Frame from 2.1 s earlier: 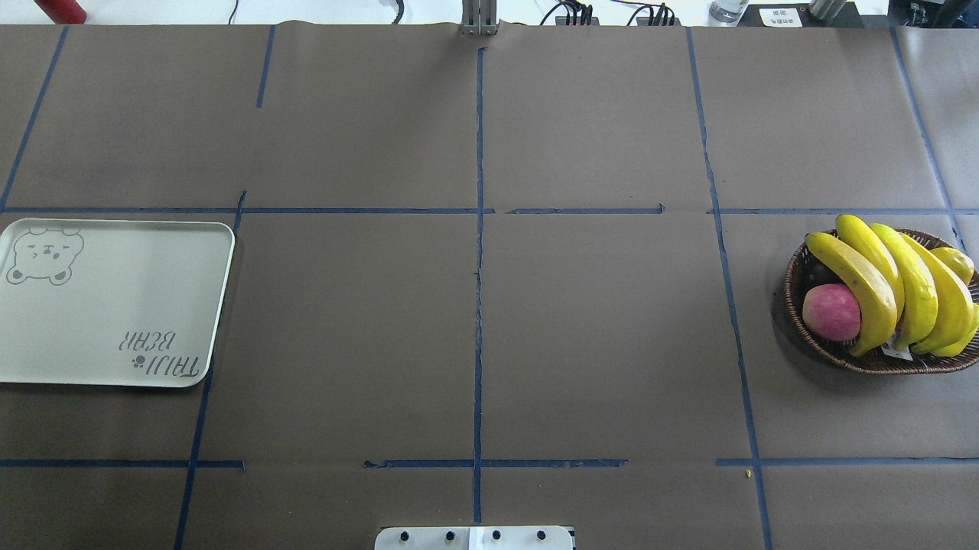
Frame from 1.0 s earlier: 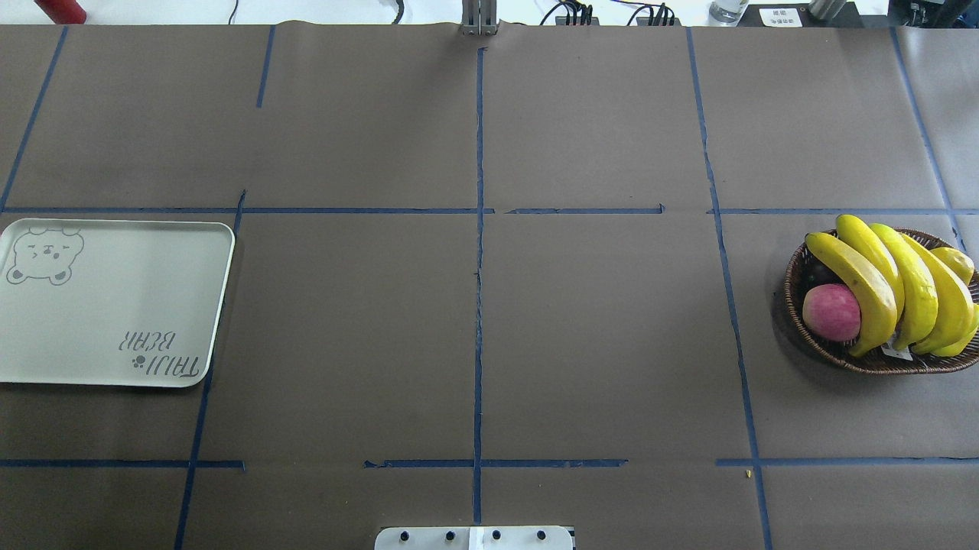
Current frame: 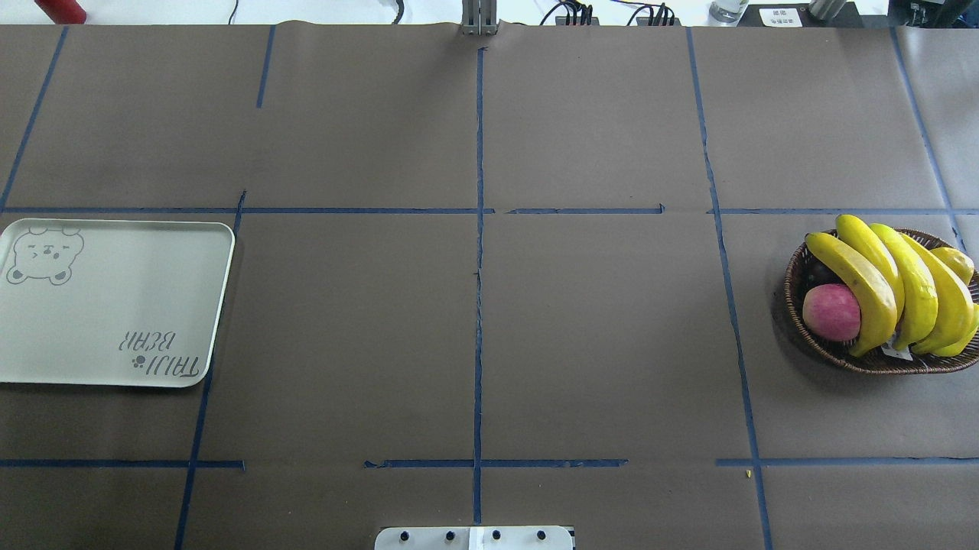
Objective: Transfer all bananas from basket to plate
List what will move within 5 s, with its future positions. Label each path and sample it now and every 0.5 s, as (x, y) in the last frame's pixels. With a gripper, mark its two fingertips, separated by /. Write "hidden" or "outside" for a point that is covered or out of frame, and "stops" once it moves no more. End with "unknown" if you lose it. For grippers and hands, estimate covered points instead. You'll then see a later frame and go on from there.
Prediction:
yellow banana: (861, 287) (861, 287) (861, 287) (861, 287) (861, 287) (861, 287) (861, 287) (861, 287) (860, 288) (858, 286) (841, 258)
robot's right gripper: outside outside outside outside (937, 210)/outside (864, 254)/(921, 252) (849, 287)/(901, 282) (848, 298)/(898, 293) (850, 300)/(883, 297) (855, 299)/(880, 296) (877, 267)/(898, 266)

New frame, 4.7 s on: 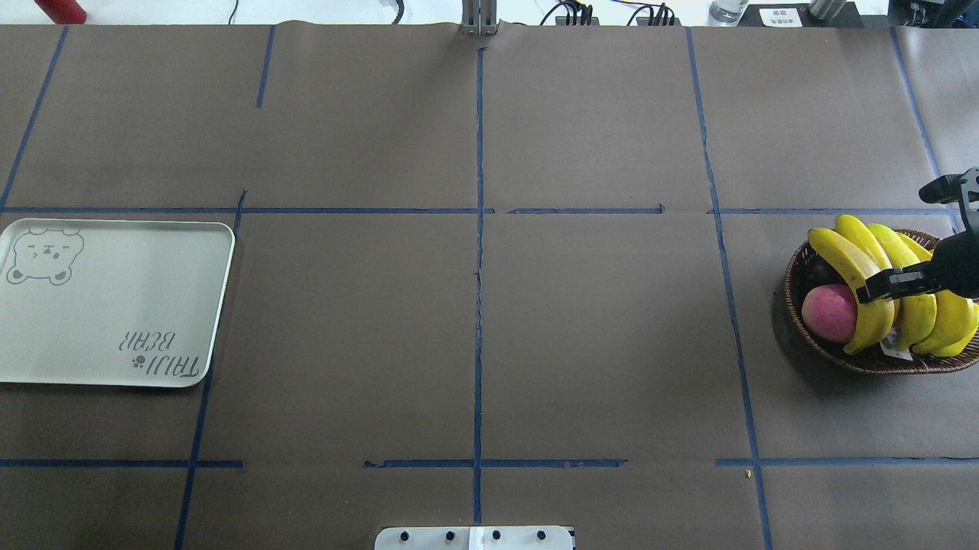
yellow banana: (860, 284) (826, 235) (715, 215) (616, 221) (564, 244) (504, 272) (490, 281) (483, 284) (482, 284) (481, 284) (421, 255)
robot's left gripper: outside outside outside (20, 174)/(61, 151) (180, 169)/(219, 141) (353, 192)/(393, 142) (434, 240)/(476, 187) (473, 279)/(515, 231) (493, 268)/(509, 250) (485, 257)/(501, 239) (417, 218)/(431, 203)
robot's right gripper: (863, 290)/(886, 287) (866, 246)/(886, 245) (695, 209)/(716, 216) (604, 237)/(627, 244) (546, 263)/(570, 268) (496, 293)/(521, 297) (480, 300)/(506, 303) (476, 299)/(502, 302) (476, 297)/(506, 301) (472, 294)/(534, 301) (503, 304)/(564, 311)

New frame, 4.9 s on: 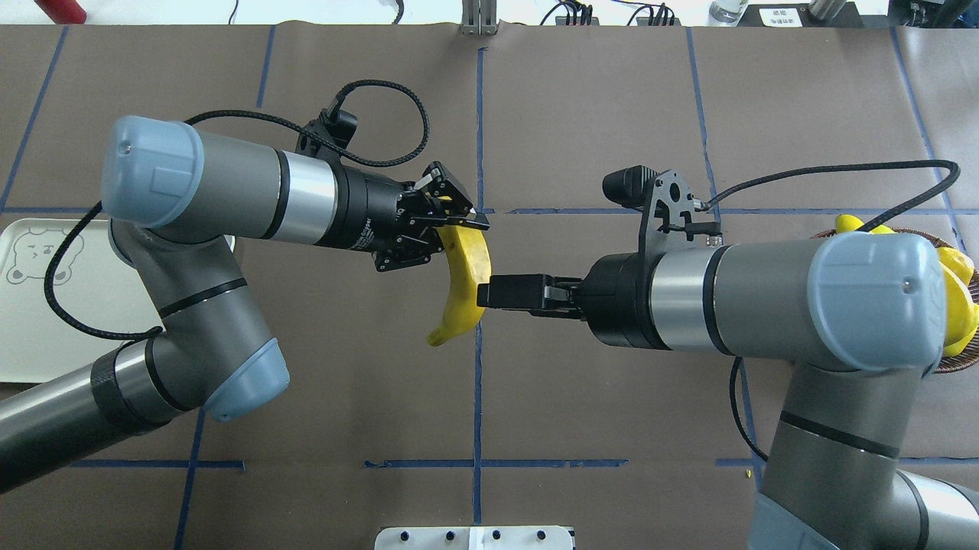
yellow banana: (462, 264) (301, 229) (170, 242) (56, 285) (32, 284) (28, 281) stops
robot's left gripper: (443, 227)/(457, 210) (321, 194)/(337, 183) (151, 240)/(169, 233) (65, 271)/(85, 264) (22, 270)/(43, 265) (17, 265)/(43, 259) outside/(57, 248) outside/(61, 221) (34, 229)/(101, 208) (89, 240)/(152, 216) (91, 241)/(154, 216)
robot's right gripper: (494, 300)/(556, 307) (516, 311)/(576, 318) (547, 304)/(606, 313) (577, 285)/(634, 296) (580, 282)/(637, 294) (588, 275)/(645, 287) (626, 254)/(683, 269) (754, 251)/(813, 254) (888, 276)/(949, 266) (910, 290)/(971, 282) (912, 297)/(955, 292)

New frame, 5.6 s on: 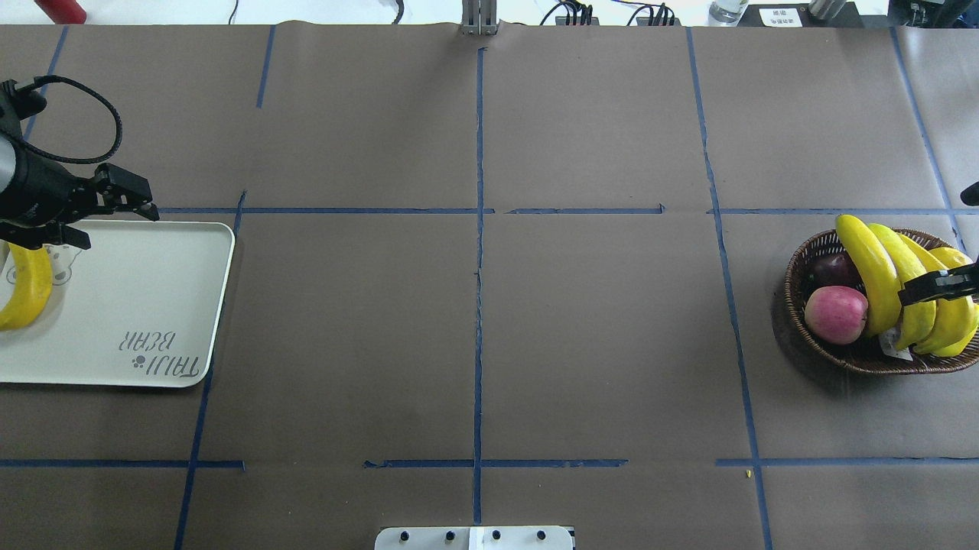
bright yellow banana: (910, 283) (910, 283) (908, 283) (919, 268) (942, 235) (901, 205) (758, 195) (619, 223) (498, 273) (485, 280) (484, 279)
robot's left gripper: (90, 241)/(154, 215) (90, 241)/(154, 215) (90, 241)/(154, 215) (90, 241)/(154, 215) (91, 241)/(155, 215) (135, 232)/(196, 205) (281, 226)/(334, 189) (351, 202)/(394, 159) (419, 212)/(464, 170) (456, 251)/(504, 212) (476, 267)/(516, 234)
robot's right gripper: (896, 299)/(937, 293) (895, 301)/(936, 296) (900, 301)/(928, 297) (909, 292)/(931, 290) (947, 251)/(969, 250) (884, 215)/(903, 217) (687, 209)/(707, 213) (543, 267)/(566, 270) (488, 304)/(512, 305) (477, 312)/(502, 312) (477, 311)/(501, 311)

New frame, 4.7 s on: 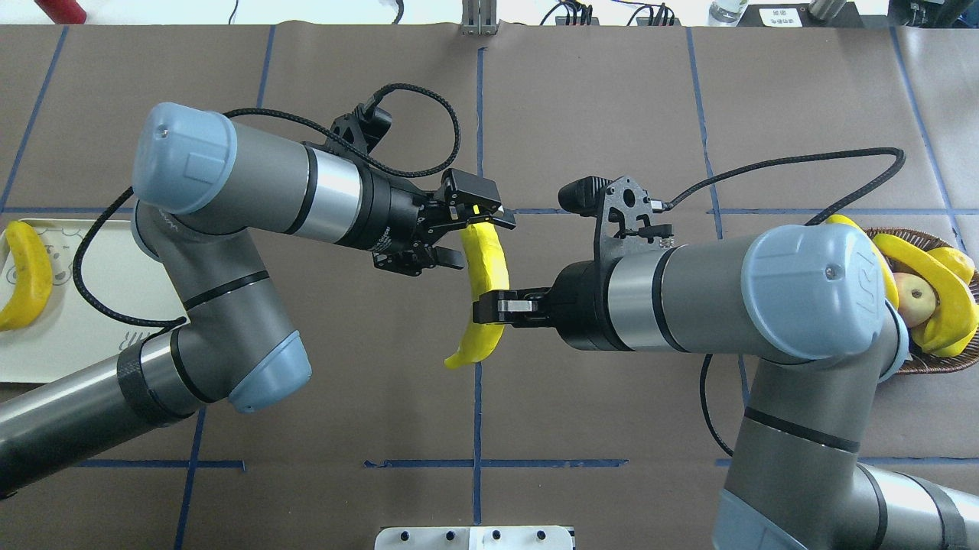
bright yellow banana: (485, 280) (484, 278) (482, 277) (431, 234) (282, 210) (156, 241) (91, 272) (74, 285) (68, 290) stops
robot's left gripper: (467, 263)/(514, 227) (487, 263)/(511, 243) (487, 259)/(504, 245) (440, 215)/(456, 201) (300, 189)/(316, 178) (146, 228)/(164, 221) (96, 256)/(115, 249) (78, 270)/(98, 264) (65, 272)/(95, 266) (52, 259)/(111, 247) (103, 242)/(169, 226)
robot's right gripper: (477, 312)/(501, 312) (475, 311)/(502, 311) (463, 309)/(517, 312) (465, 305)/(531, 309) (471, 302)/(537, 306) (514, 292)/(577, 299) (547, 282)/(608, 291) (551, 282)/(612, 291) (552, 282)/(613, 291) (590, 272)/(649, 282) (721, 271)/(779, 271)

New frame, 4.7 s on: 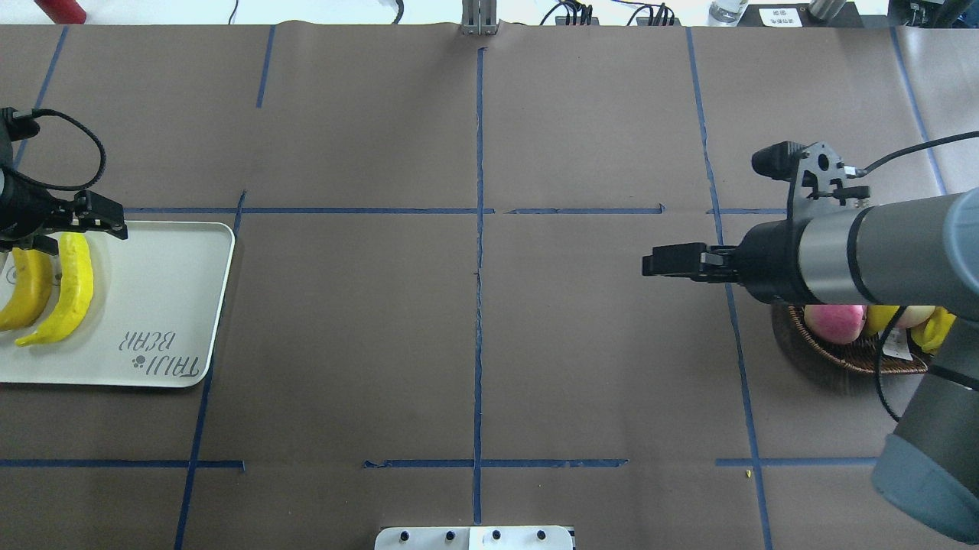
curved dark-tipped banana: (939, 289) (939, 289) (939, 289) (939, 289) (939, 289) (939, 289) (939, 289) (939, 289) (938, 286) (943, 264) (954, 219)
robot's left gripper: (59, 248)/(123, 235) (164, 245)/(229, 224) (245, 257)/(308, 230) (276, 276)/(339, 248) stops
robot's right gripper: (641, 267)/(699, 274) (793, 272)/(851, 267) (943, 263)/outside outside (969, 300)/outside (951, 309)/outside (946, 307)/outside (943, 303)/outside (943, 303)/(974, 304) (947, 288)/(965, 287) outside

